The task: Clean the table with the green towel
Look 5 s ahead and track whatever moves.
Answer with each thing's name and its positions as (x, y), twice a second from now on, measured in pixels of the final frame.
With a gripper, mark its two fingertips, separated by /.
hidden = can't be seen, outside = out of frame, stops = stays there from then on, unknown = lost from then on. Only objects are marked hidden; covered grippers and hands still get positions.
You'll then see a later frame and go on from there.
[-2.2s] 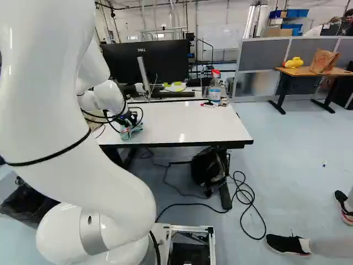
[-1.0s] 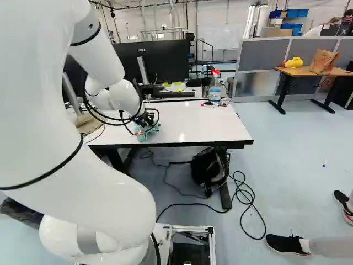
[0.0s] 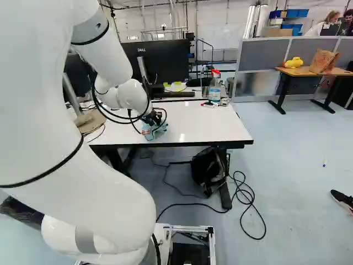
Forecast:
green towel: (154, 131) (151, 127) (147, 123) (139, 123) (131, 124) (129, 126) (127, 128) (127, 129) (128, 130) (130, 132) (134, 132)
robot's right gripper: (158, 126)/(161, 126) (155, 121)/(159, 121) (148, 117)/(151, 117) (140, 117)/(143, 117) (132, 117)/(135, 116) (126, 118)/(130, 117) (128, 123)/(132, 122) (129, 126)/(132, 125) (129, 129)/(133, 128) (131, 131)/(134, 130) (138, 132)/(141, 131)

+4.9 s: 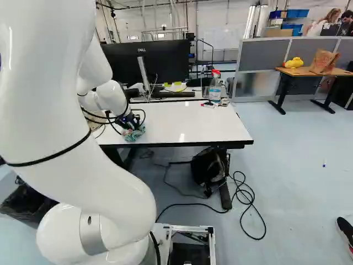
green towel: (133, 132) (138, 131) (135, 128) (129, 131) (124, 134) (121, 138) (129, 137) (138, 132) (134, 133) (130, 133) (126, 134)
robot's right gripper: (136, 132)/(139, 131) (142, 129)/(145, 128) (138, 126)/(141, 126) (129, 128)/(133, 127) (123, 132)/(126, 131) (124, 135)/(128, 134) (133, 134)/(137, 134) (141, 131)/(145, 131) (142, 127)/(145, 127) (134, 128)/(138, 127) (129, 132)/(133, 131)

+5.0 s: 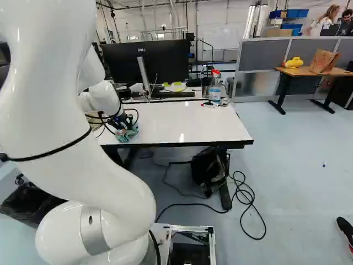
green towel: (126, 134) (127, 138) (129, 137) (136, 133) (146, 130) (151, 129) (155, 126) (163, 120) (173, 118) (181, 118) (183, 123)
robot's right gripper: (129, 132)/(133, 131) (131, 136)/(134, 135) (130, 132)/(134, 131) (137, 126)/(141, 125) (146, 124)/(150, 124) (153, 123)/(156, 122) (155, 120)/(159, 120) (164, 114)/(168, 114) (173, 113)/(177, 113) (182, 112)/(186, 112) (181, 111)/(192, 112)

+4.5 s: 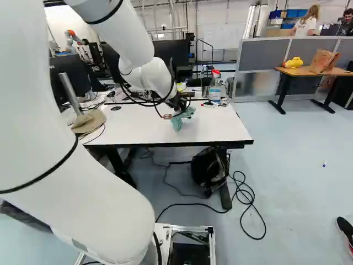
green towel: (181, 118) (183, 123) (184, 129) stops
robot's right gripper: (182, 112)/(186, 112) (181, 111)/(192, 112) (173, 110)/(196, 111) (165, 110)/(187, 111) (156, 110)/(178, 110) (155, 111)/(177, 111) (155, 112)/(177, 112) (154, 115)/(177, 115) (154, 119)/(176, 119) (152, 123)/(176, 123) (151, 125)/(175, 126)

